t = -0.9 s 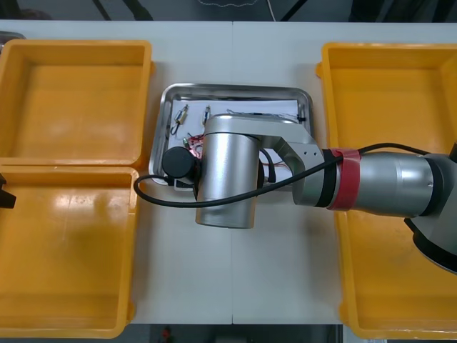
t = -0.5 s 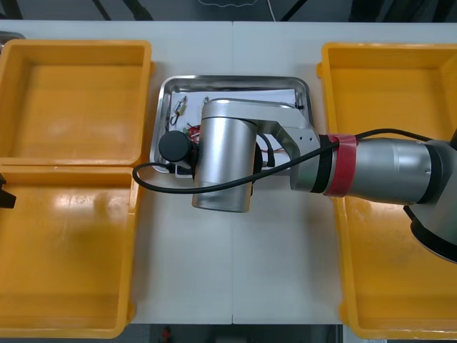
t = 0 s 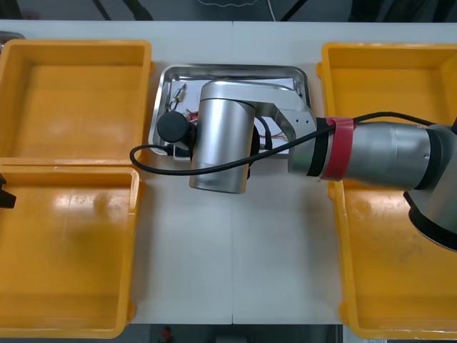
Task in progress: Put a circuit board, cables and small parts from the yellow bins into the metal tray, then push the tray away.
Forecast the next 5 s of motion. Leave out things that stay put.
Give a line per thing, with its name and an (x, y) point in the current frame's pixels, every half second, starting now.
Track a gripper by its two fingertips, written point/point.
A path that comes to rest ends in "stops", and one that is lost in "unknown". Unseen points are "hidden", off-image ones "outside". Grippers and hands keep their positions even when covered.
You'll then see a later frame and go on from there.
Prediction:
metal tray with circuit board, cables and small parts: (231, 110) (235, 97) (236, 86) (236, 79) (235, 71) stops
robot's right gripper: (232, 157)/(233, 152) (236, 143)/(236, 138) (234, 131)/(234, 126) (236, 126)/(236, 121) (234, 119)/(235, 114) (234, 125)/(235, 105) (226, 135)/(228, 113) (249, 156)/(254, 131) (284, 139)/(299, 116) (359, 146)/(383, 134) (426, 177)/(456, 172)

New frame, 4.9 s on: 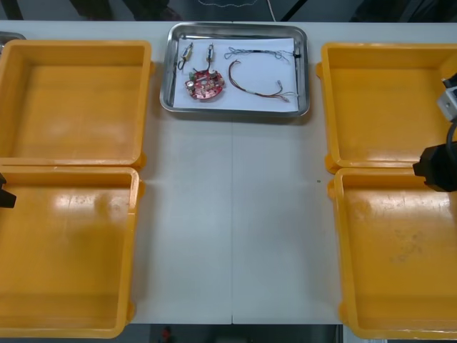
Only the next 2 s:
robot's right gripper: (417, 171)/(446, 164) (438, 197)/outside (442, 208)/outside stops

